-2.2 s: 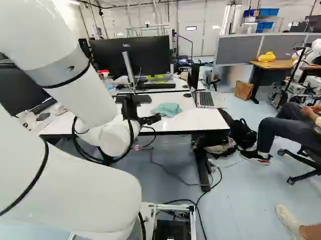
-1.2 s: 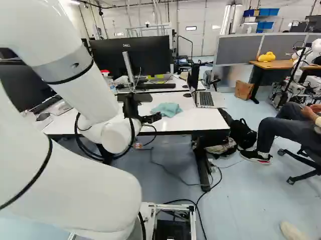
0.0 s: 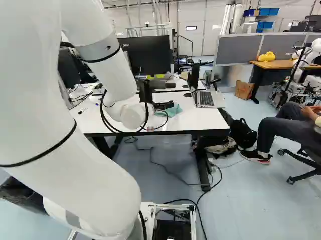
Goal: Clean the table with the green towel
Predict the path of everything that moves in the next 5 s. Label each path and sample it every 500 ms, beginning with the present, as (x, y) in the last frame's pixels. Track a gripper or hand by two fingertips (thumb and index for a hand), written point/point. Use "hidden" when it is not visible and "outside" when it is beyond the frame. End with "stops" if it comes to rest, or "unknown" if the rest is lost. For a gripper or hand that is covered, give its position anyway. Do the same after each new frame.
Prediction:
green towel: (167, 109) (167, 109) (167, 109) (167, 109) (167, 109) (167, 109) (166, 109) (166, 109) (165, 107) (163, 103) (159, 99)
robot's right gripper: (152, 102)/(172, 103) (157, 99)/(177, 100) (161, 99)/(180, 101) (161, 102)/(179, 103) (161, 107)/(179, 108) (161, 108)/(179, 110) (163, 108)/(178, 110) (169, 109)/(173, 110) (169, 106)/(173, 107) (166, 99)/(170, 99) (162, 95)/(166, 95)

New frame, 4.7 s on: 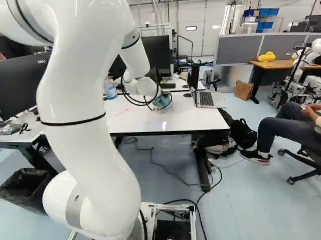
green towel: (161, 101) (158, 98) (154, 99) (152, 100) (152, 101) (152, 101) (152, 101) (149, 100) (145, 100) (140, 100) (137, 101)
human hand on the left: (304, 107)/(301, 108) (304, 107)/(301, 108) (304, 107)/(301, 108) (304, 107)/(301, 108) (304, 107)/(301, 108) (305, 106)/(302, 107) (306, 106)/(302, 108) (309, 108)/(306, 110) (308, 113)/(304, 115) (302, 119)/(299, 121) (302, 119)/(298, 121)
robot's right gripper: (164, 97)/(168, 97) (161, 95)/(164, 95) (157, 95)/(161, 95) (155, 98)/(159, 98) (155, 101)/(159, 101) (155, 101)/(159, 101) (155, 101)/(159, 101) (153, 100)/(157, 100) (147, 100)/(151, 99) (141, 100)/(145, 99) (138, 102)/(142, 101)

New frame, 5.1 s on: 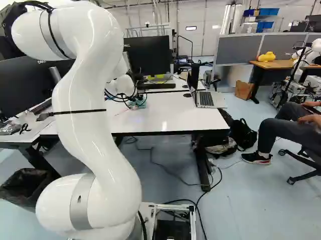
green towel: (137, 101) (142, 103) (147, 103) (148, 101) (143, 100) (138, 100) (137, 102) (141, 103) (144, 104) (148, 103) (150, 103)
human hand on the right: (305, 103)/(302, 104) (305, 103)/(301, 104) (305, 103)/(301, 104) (304, 103)/(300, 105) (299, 104)/(295, 106) (298, 113)/(294, 116) (302, 122)/(297, 125) stops
robot's right gripper: (139, 102)/(142, 102) (144, 103)/(148, 102) (150, 102)/(154, 102) (151, 100)/(154, 100) (145, 100)/(149, 99) (139, 100)/(143, 100) (136, 103)/(140, 102) (141, 103)/(145, 103) (147, 103)/(151, 103) (153, 102)/(157, 102) (153, 101)/(157, 101)

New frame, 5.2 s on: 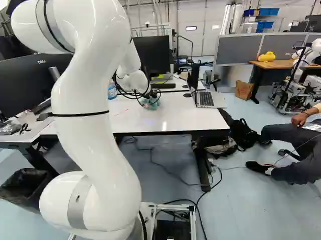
human hand on the left: outside outside outside outside (319, 136)/(318, 140) (313, 127)/(310, 130) (309, 122)/(305, 125) (307, 122)/(304, 126) (304, 122)/(300, 125) (287, 119)/(283, 122) (246, 116)/(244, 119)
human hand on the right: (302, 122)/(297, 125) (302, 122)/(297, 125) (302, 122)/(297, 125) (301, 121)/(297, 123) (301, 119)/(296, 121) (302, 112)/(297, 114) (303, 109)/(298, 110) (302, 109)/(298, 110) (302, 108)/(298, 110) (303, 107)/(298, 109) (303, 106)/(299, 107)
robot's right gripper: (153, 100)/(157, 100) (152, 102)/(156, 101) (153, 103)/(157, 103) (153, 104)/(157, 104) (151, 96)/(156, 96) (150, 94)/(154, 94) (150, 95)/(154, 95) (150, 98)/(154, 98) (150, 99)/(154, 99) stops

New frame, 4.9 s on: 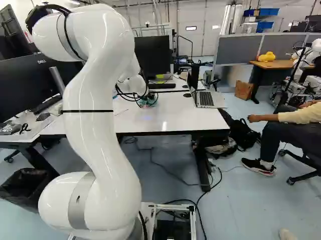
green towel: (147, 101) (147, 101) (146, 101) (141, 100) (137, 101) (141, 101) (145, 102) (148, 102) (146, 101) (141, 100) (137, 101)
clear water bottle: hidden hidden hidden (237, 128) (294, 92) hidden hidden hidden hidden hidden hidden
human hand on the left: (249, 116)/(248, 119) (233, 116)/(231, 119) (230, 124)/(228, 126) (239, 121)/(236, 121) (294, 84)/(291, 83) outside outside outside outside outside outside
human hand on the right: (303, 106)/(299, 107) outside outside outside (292, 91)/(288, 93) outside outside outside outside outside outside
robot's right gripper: (150, 102)/(154, 101) (150, 101)/(154, 101) (149, 101)/(152, 100) (143, 100)/(147, 100) (138, 102)/(142, 102) (142, 103)/(146, 103) (148, 103)/(152, 103) (152, 102)/(156, 101) (149, 100)/(152, 99) (143, 99)/(147, 99) (138, 101)/(142, 100)

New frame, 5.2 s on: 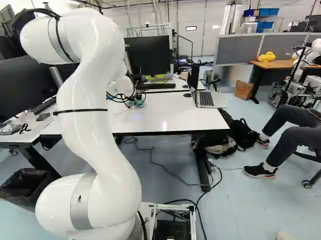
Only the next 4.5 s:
green towel: (135, 101) (139, 103) (145, 103) (148, 103) (149, 103) (148, 104) (147, 106) (145, 106) (141, 103) (135, 101)
robot's right gripper: (137, 102)/(141, 101) (142, 103)/(145, 103) (148, 103)/(151, 103) (153, 103)/(157, 103) (152, 100)/(156, 100) (151, 102)/(155, 102) (149, 104)/(153, 104) (148, 105)/(152, 104) (142, 100)/(146, 100) (136, 99)/(140, 99)

